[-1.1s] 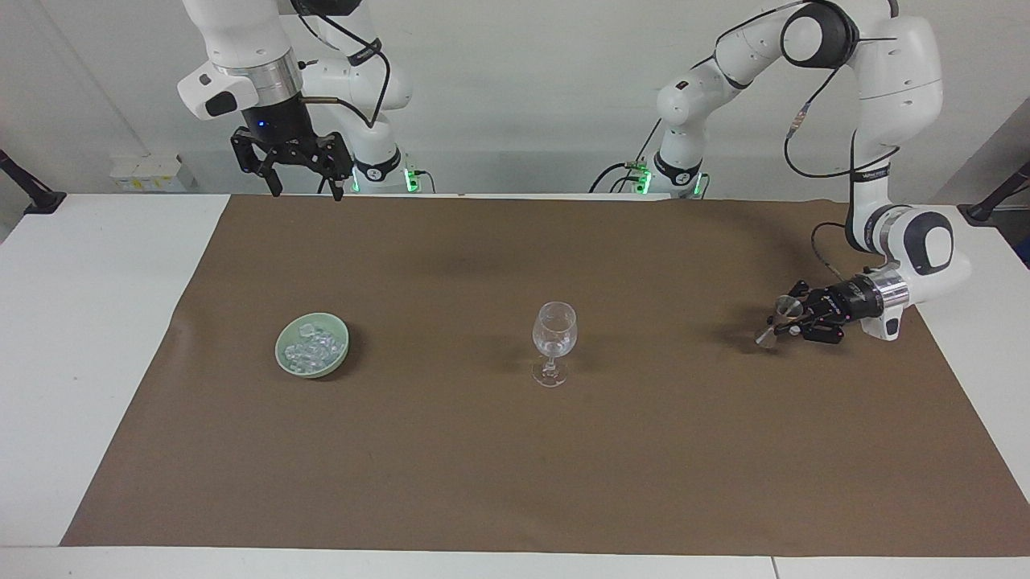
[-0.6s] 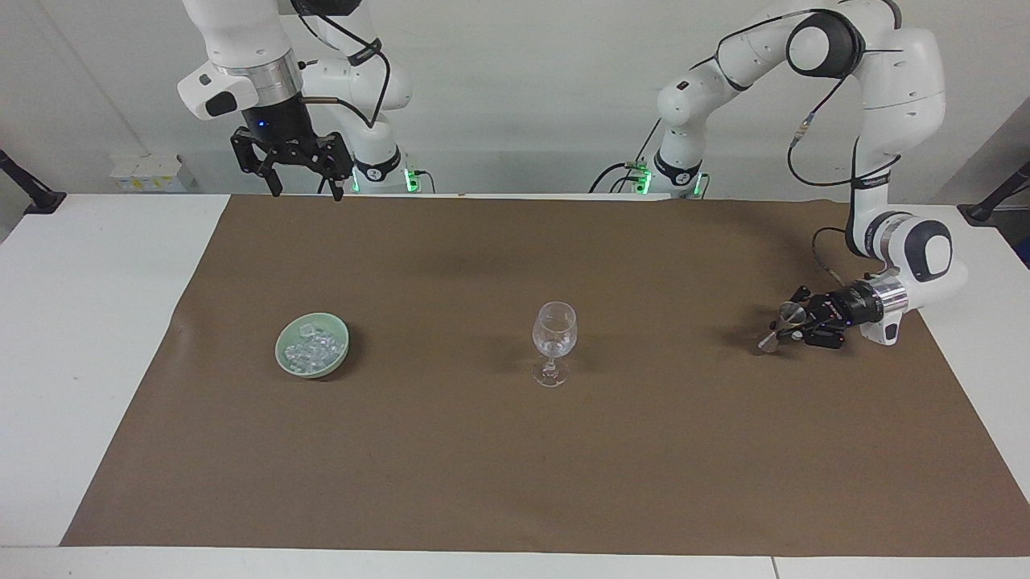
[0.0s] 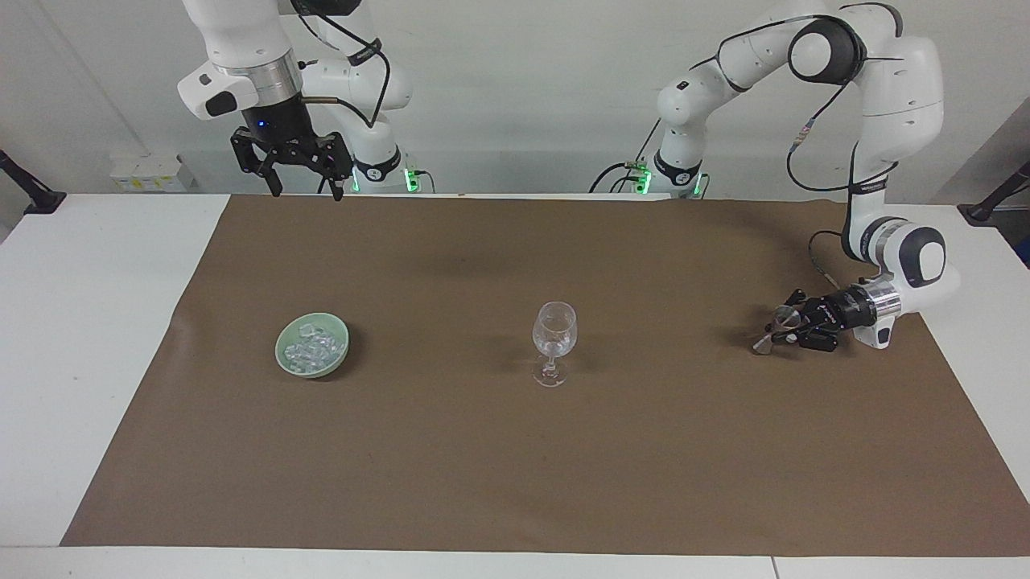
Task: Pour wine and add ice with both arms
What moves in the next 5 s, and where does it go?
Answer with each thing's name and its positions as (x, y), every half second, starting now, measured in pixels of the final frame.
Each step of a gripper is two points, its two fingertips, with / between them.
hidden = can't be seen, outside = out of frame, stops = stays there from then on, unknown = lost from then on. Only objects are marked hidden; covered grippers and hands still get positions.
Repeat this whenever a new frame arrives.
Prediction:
left gripper: (277, 195)/(338, 199) (277, 195)/(338, 199) (277, 195)/(338, 199) (277, 195)/(338, 199) (277, 195)/(338, 199) (277, 195)/(338, 199) (272, 224)/(333, 227) (269, 269)/(326, 269) (281, 307)/(333, 306) (291, 328)/(336, 325) (301, 336)/(329, 335)
right gripper: (768, 326)/(772, 338) (768, 326)/(772, 338) (766, 328)/(771, 339) (766, 328)/(771, 339) (766, 328)/(771, 339) (763, 323)/(775, 348) (772, 311)/(790, 350) (794, 305)/(813, 345) (823, 298)/(842, 336) (849, 275)/(860, 310) (859, 245)/(854, 276)

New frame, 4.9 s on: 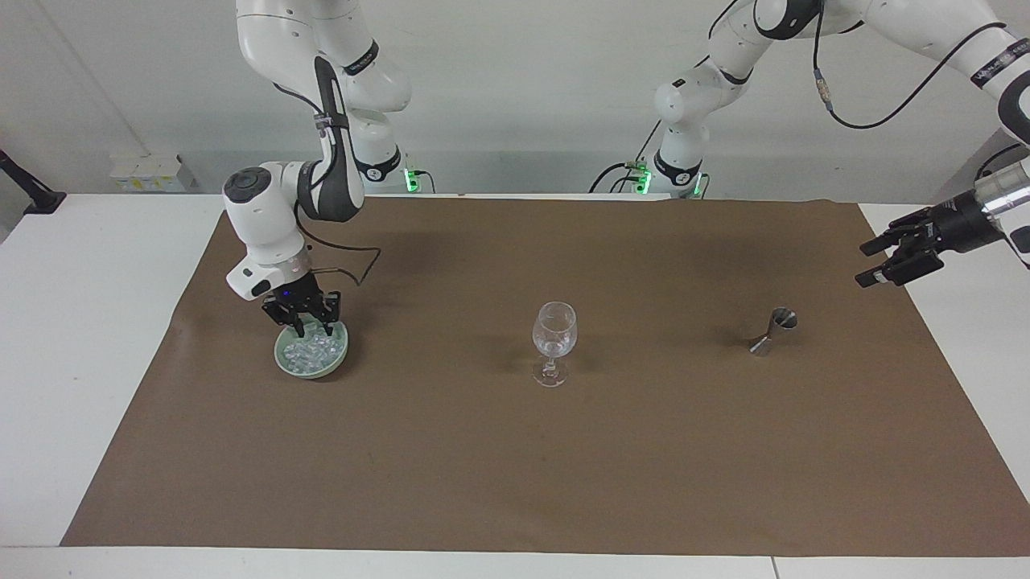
clear ice cube: (309, 331) (308, 330) (322, 324) (389, 308) (505, 303) (555, 317) (561, 324) (556, 341) stops
left gripper: (301, 336)/(330, 335) (301, 336)/(321, 335) (315, 332)/(331, 330) (382, 319)/(399, 317) (498, 316)/(516, 313) (551, 329)/(567, 325) (556, 337)/(575, 331) (543, 332)/(579, 323) (491, 297)/(539, 289) (406, 246)/(464, 244) (310, 201)/(373, 206)
right gripper: (861, 248)/(856, 280) (847, 232)/(843, 254) (829, 218)/(846, 225) (809, 210)/(861, 201) (800, 208)/(854, 203) (783, 209)/(840, 206) (771, 220)/(829, 218) stops

